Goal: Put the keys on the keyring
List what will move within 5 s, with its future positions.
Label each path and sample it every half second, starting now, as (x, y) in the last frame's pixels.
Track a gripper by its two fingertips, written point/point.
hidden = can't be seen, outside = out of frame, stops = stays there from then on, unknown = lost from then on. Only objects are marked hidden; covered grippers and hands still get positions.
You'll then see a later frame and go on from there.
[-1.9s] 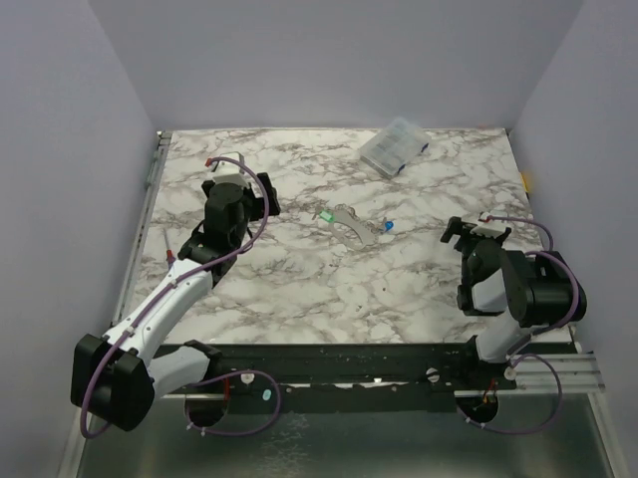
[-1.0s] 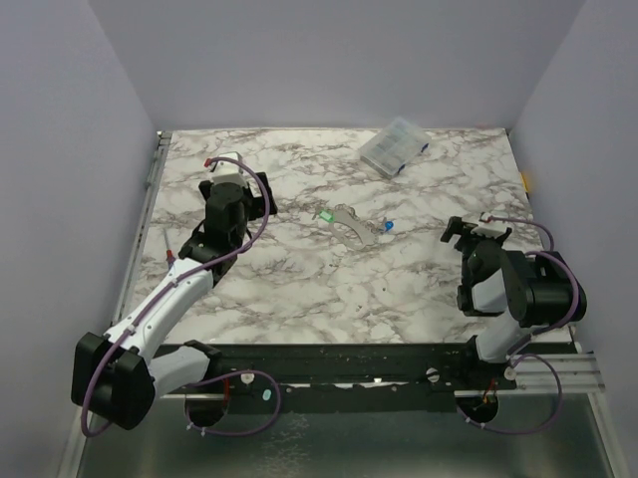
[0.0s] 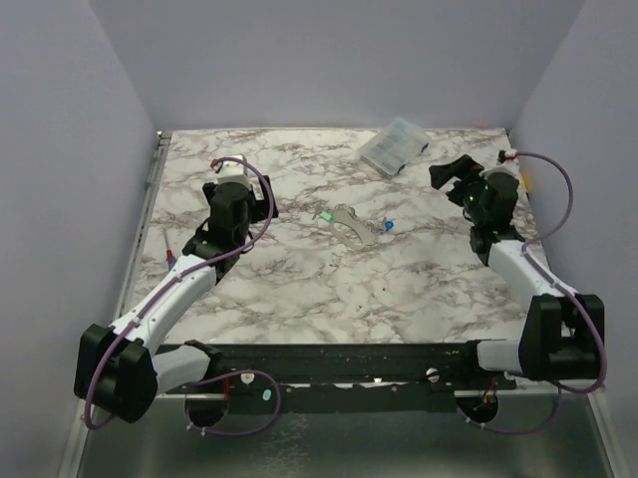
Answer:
metal keyring plate with small rings: (352, 226) (352, 226) (352, 226) (352, 226) (351, 226) (350, 226) (350, 226) (349, 226) (349, 226) (351, 230) (356, 241)
robot's left gripper: (235, 197)/(270, 194) (237, 198)/(272, 195) (239, 198)/(273, 196) (240, 197)/(273, 195) (240, 197)/(273, 195) (240, 197)/(273, 195) (240, 197)/(273, 195) (240, 197)/(273, 195) (241, 197)/(274, 196) (244, 198)/(276, 197) (257, 201)/(286, 204)
robot's right gripper: (431, 167)/(454, 182) (385, 190)/(410, 204) (367, 211)/(383, 218) (368, 218)/(375, 221) (369, 222)/(373, 224) (367, 223)/(373, 225) (368, 222)/(369, 222) (366, 220)/(368, 221) (366, 219)/(366, 219) (368, 227)/(368, 227) (371, 244)/(371, 244)

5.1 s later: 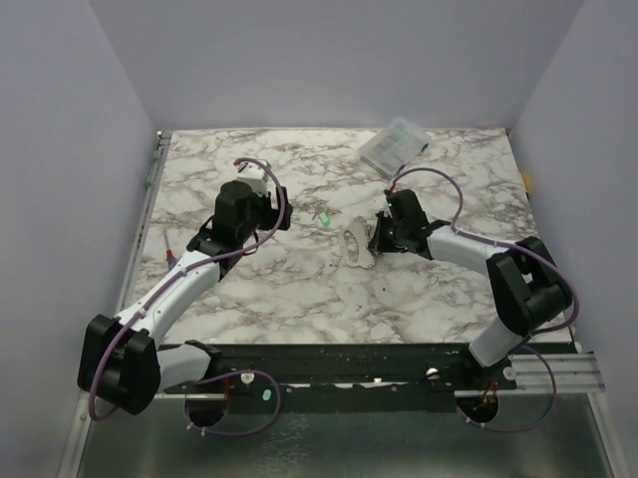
robot's left gripper: (263, 202)/(292, 207) (277, 204)/(301, 211) (280, 205)/(303, 213) (282, 205)/(305, 214) (283, 205)/(306, 214) (284, 206)/(307, 215) stops
robot's right gripper: (370, 246)/(370, 246) (373, 244)/(373, 244) (373, 246)/(389, 247) (376, 247)/(389, 246) (375, 242)/(383, 241) (376, 239)/(383, 238) (382, 235)/(389, 235) (373, 235)/(381, 237) (375, 240)/(381, 241) (375, 239)/(381, 241) (373, 235)/(379, 236)

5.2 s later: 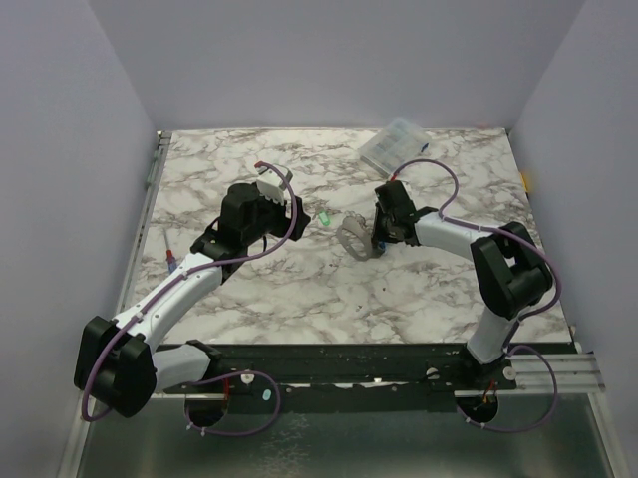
metal keyring plate with small rings: (358, 237) (357, 236) (358, 236) (358, 236) (358, 236) (358, 236) (359, 236) (363, 233) (368, 231) (356, 250) (338, 265)
blue-tagged key: (382, 245) (381, 244) (381, 243) (381, 241) (381, 241) hidden hidden hidden (390, 241) (356, 233) (361, 242)
robot's left gripper: (287, 207)/(310, 217) (287, 208)/(310, 218) (287, 208)/(310, 218) (287, 208)/(310, 218) (287, 208)/(310, 218) (288, 208)/(311, 219) (288, 208)/(311, 219) (289, 209)/(311, 219) (289, 208)/(311, 219) (297, 206)/(317, 219) (308, 208)/(323, 225)
robot's right gripper: (373, 236)/(379, 237) (374, 235)/(374, 235) (376, 227)/(376, 227) (366, 231)/(382, 231) (369, 240)/(384, 237) (368, 240)/(377, 237) (375, 237)/(375, 237) (377, 227)/(377, 227) (377, 220)/(377, 220) (367, 223)/(367, 223) (360, 225)/(361, 224)

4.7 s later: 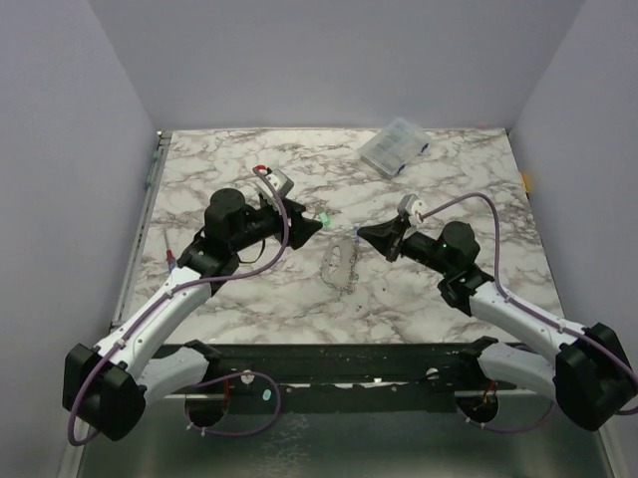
metal keyring plate with small rings: (339, 265) (338, 265) (338, 265) (338, 265) (338, 265) (339, 263) (341, 257) (343, 247) (337, 244) (337, 259) (338, 275)
blue-tagged key: (356, 233) (365, 250) hidden hidden hidden hidden hidden (362, 241) hidden hidden hidden
robot's left gripper: (307, 208)/(322, 223) (304, 206)/(320, 221) (302, 204)/(319, 220) (303, 205)/(319, 221) (304, 206)/(320, 221) (304, 206)/(320, 221) (305, 206)/(321, 222) (314, 214)/(325, 229) (323, 222)/(332, 239) (327, 230)/(333, 248) (322, 223)/(332, 259)
robot's right gripper: (359, 230)/(359, 230) (362, 221)/(373, 217) (354, 253)/(365, 249) (351, 256)/(362, 252) (354, 254)/(361, 252) (356, 253)/(359, 252) (358, 250)/(358, 250) (354, 231)/(354, 231) (348, 226)/(348, 226) (348, 246)/(348, 246) (350, 259)/(350, 259)

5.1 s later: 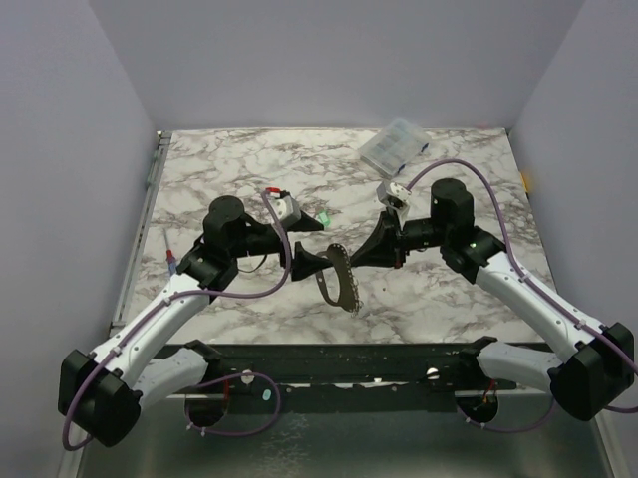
metal keyring plate with small rings: (339, 278) (341, 281) (343, 276) (342, 277) (339, 271) (337, 264) (334, 254) (330, 234) (326, 220) stops
robot's left gripper: (325, 227)/(333, 262) (340, 265)/(340, 268) (340, 267)/(340, 267) (339, 270)/(339, 270) (339, 271)/(339, 271) (335, 259)/(335, 259) (331, 250)/(331, 250) (326, 229)/(326, 229) (317, 211)/(317, 211) stops
robot's right gripper: (351, 261)/(351, 261) (351, 264)/(351, 264) (357, 269)/(358, 250) (357, 268)/(358, 256) (353, 263)/(355, 253) (368, 244)/(375, 233) (369, 254)/(375, 244) (373, 257)/(381, 254) (359, 257)/(364, 248) (369, 251)/(368, 238) (369, 245)/(366, 237)

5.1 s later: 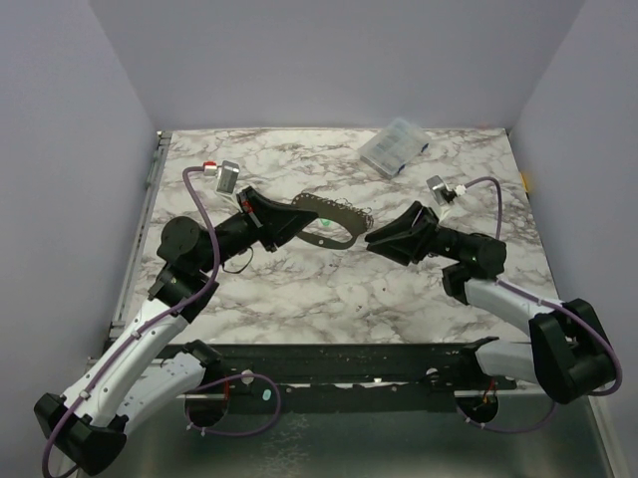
metal keyring plate with small rings: (331, 221) (331, 223) (331, 224) (332, 231) (334, 238) (333, 241) (326, 241) (325, 232) (327, 229) stops
robot's left gripper: (317, 210)/(317, 210) (316, 213)/(316, 213) (316, 214)/(316, 214) (316, 218)/(316, 218) (320, 227)/(321, 228) (322, 231)/(322, 232) (322, 239)/(322, 239) (317, 220)/(317, 220) (318, 218)/(318, 218) stops
robot's right gripper: (370, 244)/(366, 236) (373, 238)/(369, 228) (372, 234)/(370, 231) (376, 237)/(376, 237) (375, 244)/(375, 244) (377, 249)/(377, 249) (381, 248)/(381, 248) (374, 263)/(379, 250) (359, 268)/(365, 250) (354, 250)/(359, 238) (356, 240)/(362, 227)

